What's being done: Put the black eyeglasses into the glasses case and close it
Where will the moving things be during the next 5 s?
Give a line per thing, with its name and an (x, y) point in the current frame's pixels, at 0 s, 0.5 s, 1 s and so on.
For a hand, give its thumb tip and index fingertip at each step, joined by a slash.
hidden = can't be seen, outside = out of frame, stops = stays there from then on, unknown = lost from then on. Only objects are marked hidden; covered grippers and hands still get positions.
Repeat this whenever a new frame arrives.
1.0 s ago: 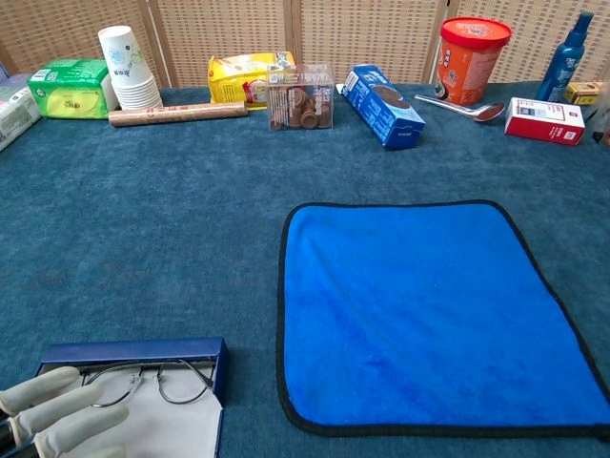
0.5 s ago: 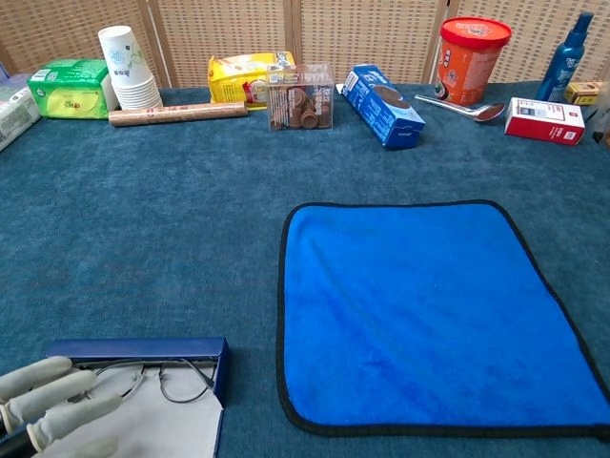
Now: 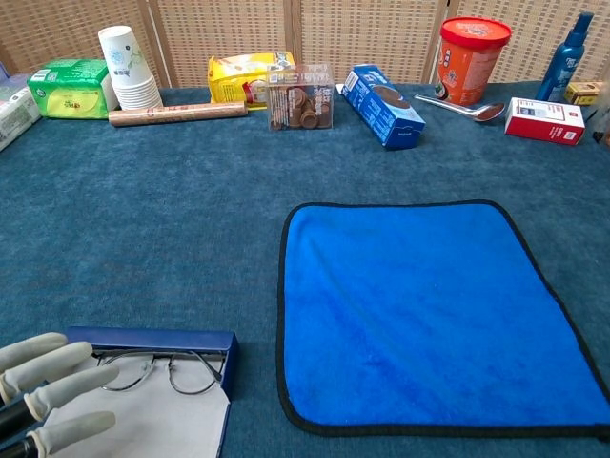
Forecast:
dark blue glasses case: (136, 397) (135, 396) (132, 393) (131, 387) (130, 381) (132, 372) (146, 352) (158, 335) (166, 319) (171, 306) (172, 300)
black eyeglasses: (155, 370) (154, 370) (154, 368) (155, 365) (157, 362) (159, 357) (170, 343) (177, 335) hidden hidden hidden
five-fingered robot hand: (36, 456)/(114, 419) (30, 456)/(107, 402) (29, 456)/(75, 414) (29, 449)/(55, 420) (30, 434)/(41, 415) (33, 398)/(41, 381) (56, 359)/(61, 344) (83, 324)/(89, 306) (103, 300)/(115, 271) (119, 282)/(138, 228) (124, 264)/(139, 179)

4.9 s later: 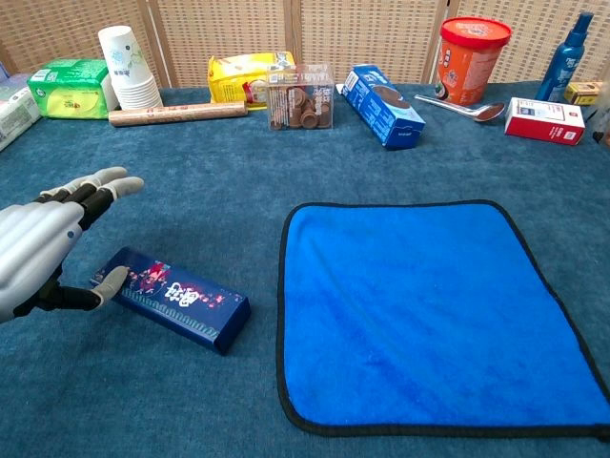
dark blue glasses case: (172, 300) (172, 300) (172, 300) (172, 300) (172, 300) (172, 299) (173, 298) (176, 299) (169, 256) (179, 243) (188, 244)
five-fingered robot hand: (126, 268)/(143, 183) (116, 246)/(123, 161) (73, 295)/(108, 210) (119, 304)/(152, 218) (137, 305)/(170, 218) (148, 314)/(179, 229) (169, 322)/(196, 250) (184, 318)/(188, 265) (183, 273)/(177, 228) (187, 254)/(191, 196) (149, 239)/(167, 155)

